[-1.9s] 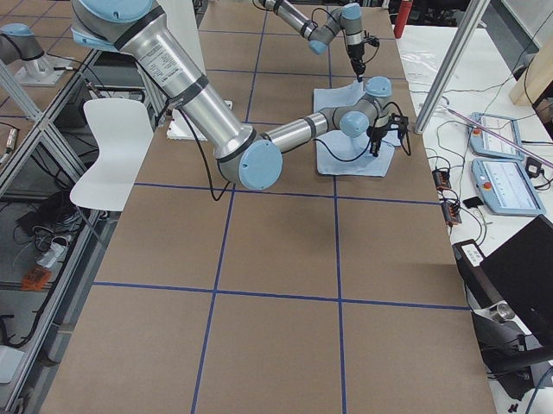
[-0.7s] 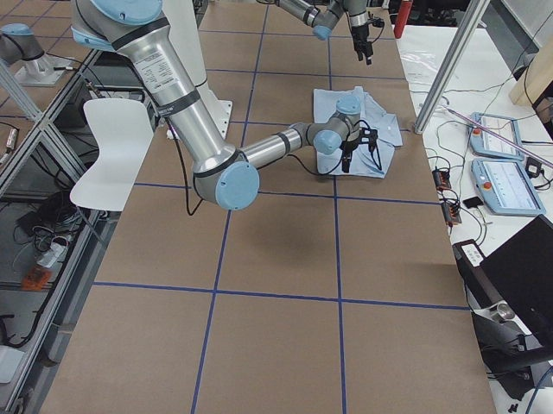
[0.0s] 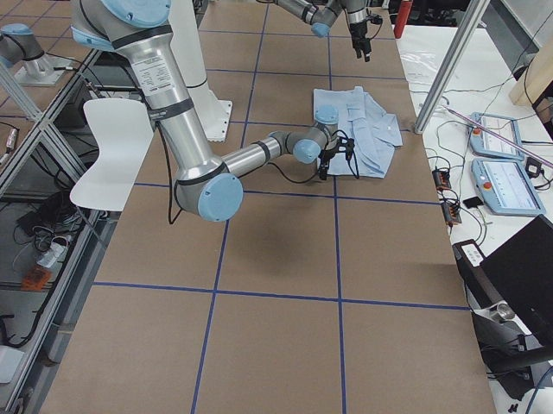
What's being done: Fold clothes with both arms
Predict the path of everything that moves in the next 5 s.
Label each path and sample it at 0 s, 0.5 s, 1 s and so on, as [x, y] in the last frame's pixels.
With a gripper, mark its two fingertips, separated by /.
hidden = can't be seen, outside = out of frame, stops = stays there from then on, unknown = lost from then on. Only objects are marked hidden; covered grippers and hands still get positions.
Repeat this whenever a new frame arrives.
light blue shirt: [354, 134] [354, 134] [352, 136] [338, 142] [303, 152] [270, 162] [263, 164] stops
robot's left gripper: [360, 59]/[367, 63] [359, 59]/[367, 62] [359, 59]/[366, 62] [357, 57]/[364, 60] [355, 54]/[361, 57] [350, 52]/[356, 55] [346, 55]/[352, 57] [319, 79]/[324, 82] [296, 99]/[302, 105] [292, 111]/[298, 118] [289, 112]/[294, 120]
robot's right gripper: [327, 162]/[325, 179] [322, 171]/[321, 179] [319, 170]/[319, 170] [295, 172]/[295, 172] [241, 169]/[241, 170] [195, 154]/[195, 154] [199, 142]/[198, 153] [240, 122]/[236, 141] [266, 108]/[262, 128] [271, 107]/[267, 127] [271, 107]/[268, 127]

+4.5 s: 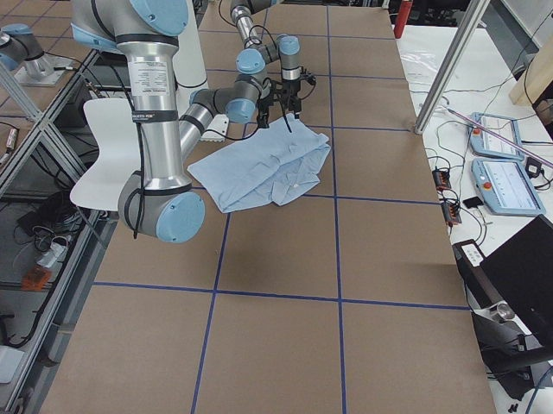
light blue shirt: [263, 164] [263, 164] [263, 164] [273, 156] [286, 146] [300, 137] [319, 131] stops
robot's left gripper: [292, 112]/[297, 119] [289, 113]/[294, 120] [289, 117]/[291, 119] [289, 115]/[289, 115] [310, 104]/[310, 105] [342, 97]/[342, 97] [366, 96]/[366, 96] [375, 99]/[375, 99] [375, 89]/[380, 95] [357, 75]/[361, 80] [345, 63]/[347, 69]
robot's right gripper: [271, 107]/[267, 127] [272, 107]/[268, 127] [273, 108]/[269, 128] [275, 109]/[270, 130] [278, 112]/[274, 132] [281, 114]/[277, 134] [283, 119]/[279, 138] [285, 121]/[280, 140] [290, 122]/[286, 140] [290, 121]/[290, 136] [277, 122]/[280, 135]

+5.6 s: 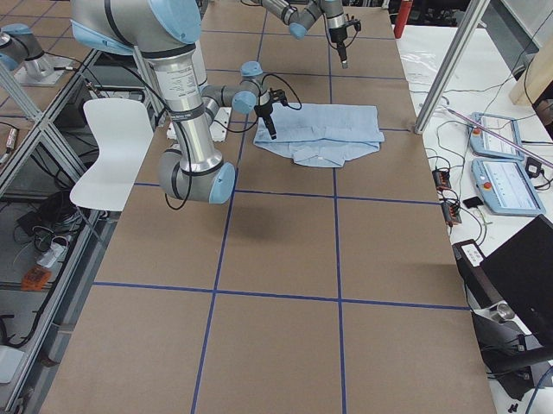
robot's right gripper: [269, 127]/[274, 139] [268, 132]/[274, 143] [273, 136]/[278, 147] [272, 156]/[277, 167] [282, 149]/[287, 161] [304, 131]/[310, 142] [308, 136]/[316, 146] [307, 142]/[314, 152] [311, 149]/[320, 159] [325, 164]/[335, 175] [331, 151]/[341, 164]

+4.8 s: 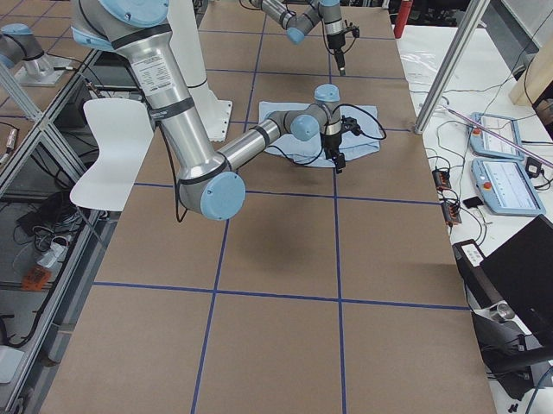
robot's left gripper: [341, 71]/[343, 76] [339, 71]/[341, 76] [339, 69]/[341, 74] [340, 68]/[341, 72] [340, 68]/[341, 72] [340, 69]/[341, 73] [336, 70]/[337, 74] [310, 79]/[312, 83] [271, 94]/[274, 99] [261, 104]/[264, 109] [263, 104]/[265, 109]
robot's right gripper: [329, 159]/[339, 172] [335, 138]/[345, 150] [336, 137]/[346, 149] [330, 138]/[339, 150] [335, 147]/[344, 159] [350, 157]/[359, 170] [348, 152]/[357, 167] [327, 145]/[332, 162] [298, 145]/[299, 164] [289, 143]/[289, 162] [288, 142]/[288, 161]

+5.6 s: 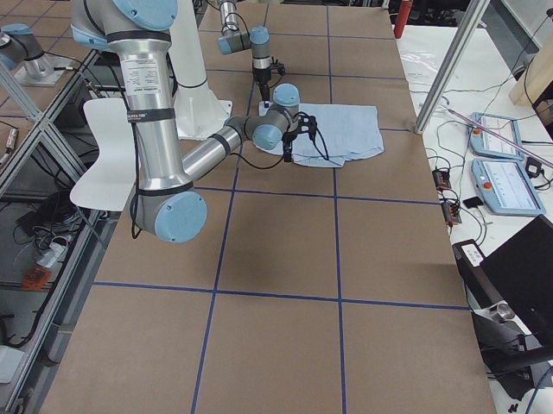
robot's right gripper: [288, 142]/[288, 161] [288, 143]/[288, 162] [287, 143]/[287, 161] [282, 134]/[278, 152] [273, 123]/[264, 137] [269, 127]/[257, 139] [265, 134]/[254, 145] [263, 135]/[252, 147] [264, 136]/[253, 148] [263, 138]/[255, 147] [262, 137]/[256, 144]

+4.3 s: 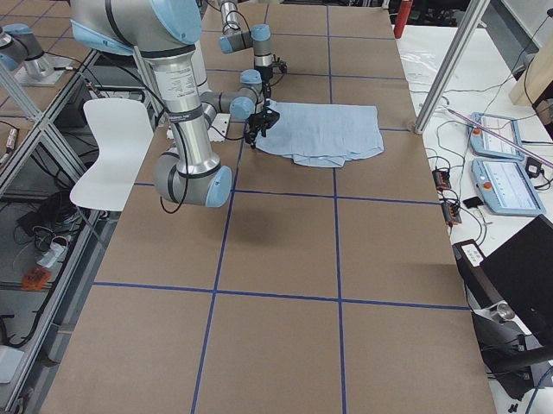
light blue shirt: [320, 133] [320, 133] [321, 133] [321, 133] [315, 130] [305, 127] [291, 124] [290, 124] [294, 126] [298, 127] [303, 127]
robot's left gripper: [268, 106]/[268, 106] [268, 106]/[268, 106] [269, 106]/[269, 106] [269, 105]/[269, 105] [263, 99]/[263, 99] [248, 86]/[248, 86] [233, 77]/[233, 77] [247, 78]/[247, 78] [274, 80]/[274, 80] [296, 79]/[296, 80] [312, 84]/[312, 84]
robot's right gripper: [264, 137]/[254, 148] [263, 138]/[255, 146] [261, 138]/[258, 142] [261, 138]/[261, 138] [259, 128]/[259, 128] [245, 116]/[245, 116] [232, 108]/[231, 108] [250, 112]/[249, 113] [274, 110]/[274, 110] [299, 110]/[299, 111] [318, 118]/[318, 118]

